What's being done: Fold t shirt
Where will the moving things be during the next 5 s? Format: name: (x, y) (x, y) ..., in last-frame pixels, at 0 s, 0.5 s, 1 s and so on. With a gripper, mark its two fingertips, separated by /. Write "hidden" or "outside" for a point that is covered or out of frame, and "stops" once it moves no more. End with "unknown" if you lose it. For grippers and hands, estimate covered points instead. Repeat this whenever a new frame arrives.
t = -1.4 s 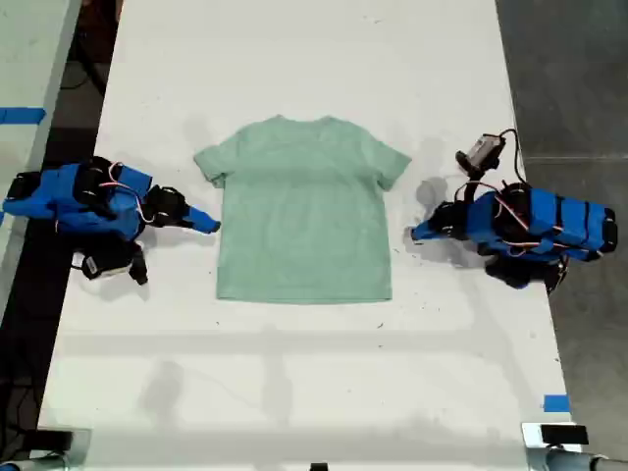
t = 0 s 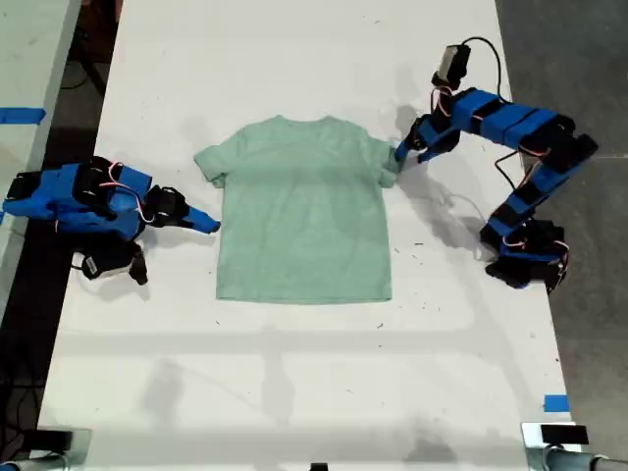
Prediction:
robot's right gripper: (417, 150)/(431, 155) (408, 148)/(421, 152) (401, 150)/(412, 154) (402, 150)/(404, 150) (374, 119)/(376, 119) (316, 175)/(318, 174) (358, 146)/(361, 146) (410, 217)/(411, 218) (415, 225)/(416, 225) stops

